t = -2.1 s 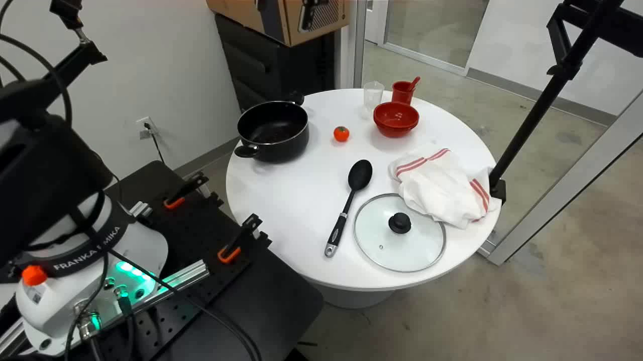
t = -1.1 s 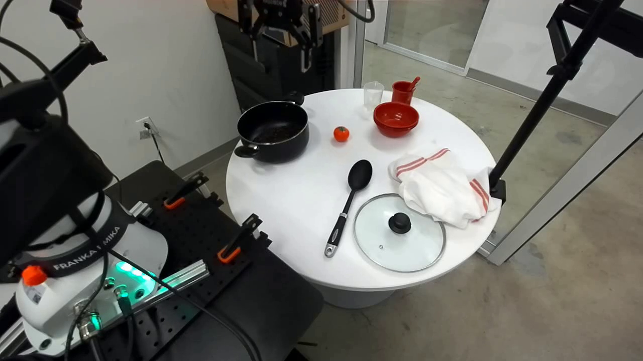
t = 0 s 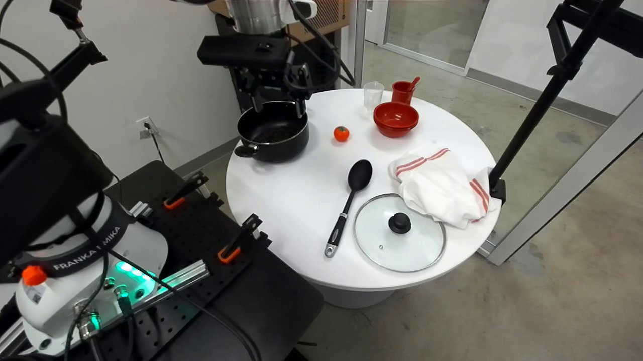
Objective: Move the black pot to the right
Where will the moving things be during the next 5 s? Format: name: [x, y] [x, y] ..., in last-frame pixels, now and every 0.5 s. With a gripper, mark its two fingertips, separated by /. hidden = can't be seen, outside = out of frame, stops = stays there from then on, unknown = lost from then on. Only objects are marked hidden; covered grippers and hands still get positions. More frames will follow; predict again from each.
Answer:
gripper: [302, 115]/[264, 111] [300, 126]/[265, 123] [303, 122]/[272, 121] [322, 125]/[296, 122] [321, 132]/[298, 126] [315, 134]/[293, 128] [321, 158]/[301, 151] [316, 148]/[295, 142] [315, 116]/[294, 109] [308, 121]/[287, 114] [303, 139]/[282, 133]

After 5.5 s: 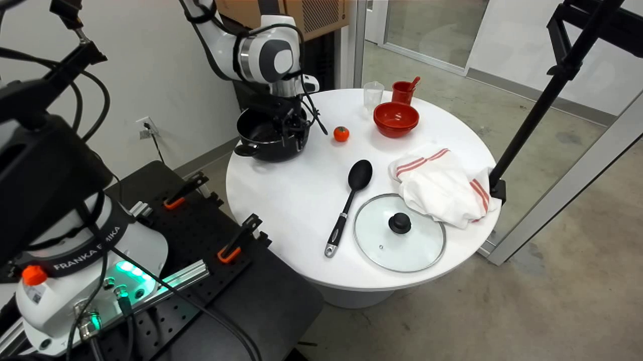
black pot: [272, 129] [272, 129] [272, 129] [272, 129] [272, 129] [272, 129] [272, 129] [272, 130] [271, 134] [290, 138] [316, 141]
gripper: [301, 150]/[288, 146] [297, 149]/[286, 146] [295, 124]/[272, 118] [291, 125]/[268, 118] [293, 133]/[270, 127] [300, 138]/[278, 131] [296, 145]/[277, 136] [291, 150]/[280, 141] [286, 147]/[284, 145] [307, 147]/[307, 147] [342, 154]/[341, 154]

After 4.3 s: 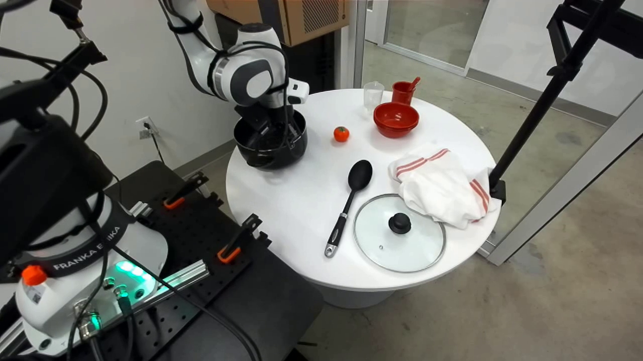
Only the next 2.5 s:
black pot: [270, 136] [312, 139] [319, 143] [324, 147] [329, 150] [329, 150]
gripper: [291, 147]/[291, 146] [330, 151]/[330, 150] [345, 157]/[345, 156] [350, 165]/[348, 162] [359, 167]/[349, 154] [342, 125]/[322, 109]

